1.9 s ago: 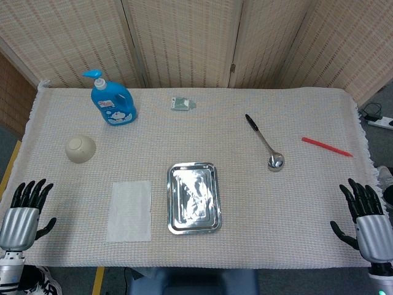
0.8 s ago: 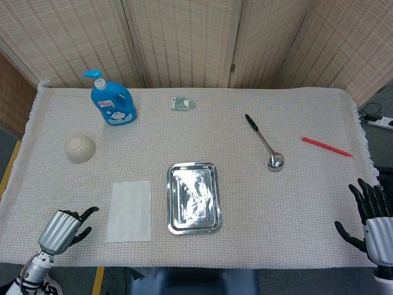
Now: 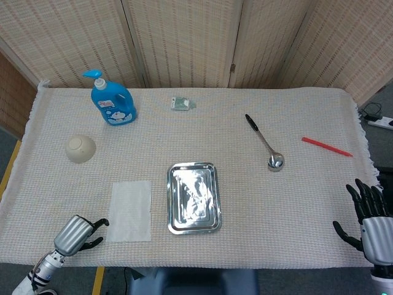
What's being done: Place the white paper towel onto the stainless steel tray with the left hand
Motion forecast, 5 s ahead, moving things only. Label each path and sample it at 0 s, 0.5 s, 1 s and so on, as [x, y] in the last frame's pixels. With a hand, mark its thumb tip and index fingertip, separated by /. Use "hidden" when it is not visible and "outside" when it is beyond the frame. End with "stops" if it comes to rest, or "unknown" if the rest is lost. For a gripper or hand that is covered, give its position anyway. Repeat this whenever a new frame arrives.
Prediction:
white paper towel: [130, 211] [130, 211] [130, 211] [130, 211] [130, 211] [130, 210] [128, 203] [126, 195] [142, 197] [169, 185] [195, 188]
left hand: [102, 238]/[108, 224] [105, 243]/[112, 229] [105, 243]/[111, 229] [108, 243]/[114, 230] [112, 242]/[117, 230] [114, 237]/[119, 228] [112, 226]/[115, 219] [111, 211]/[114, 204] [138, 204]/[140, 197] [165, 194]/[168, 188] [178, 208]/[181, 203]
right hand: [334, 222]/[347, 186] [333, 222]/[346, 186] [336, 222]/[351, 185] [336, 223]/[351, 186] [336, 223]/[351, 186] [336, 223]/[351, 186] [336, 224]/[350, 186] [336, 226]/[350, 188] [341, 226]/[357, 188] [345, 226]/[364, 188] [355, 224]/[377, 189]

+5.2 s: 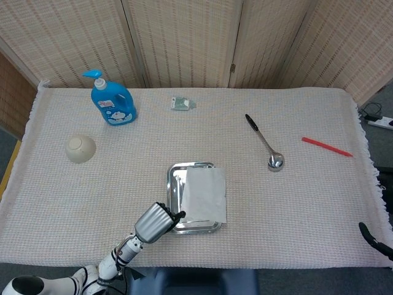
white paper towel: [204, 194] [217, 197] [217, 197] [217, 197] [217, 197] [217, 197] [213, 196] [206, 197] [198, 198] [194, 198] [194, 198]
left hand: [181, 220]/[184, 216] [183, 222]/[187, 218] [174, 223]/[187, 213] [182, 217]/[201, 200] [196, 219]/[212, 210] [201, 220]/[214, 210] [199, 220]/[210, 211] [191, 221]/[202, 211] [180, 220]/[190, 210] [173, 218]/[183, 207] [174, 218]/[187, 204]
right hand: [360, 223]/[385, 190] [364, 224]/[389, 191] [351, 226]/[376, 188] [351, 224]/[375, 187] [354, 224]/[378, 186] [357, 224]/[383, 187] [359, 222]/[385, 188] [357, 223]/[383, 187] [353, 224]/[378, 186] [351, 225]/[374, 187] [350, 225]/[373, 187]

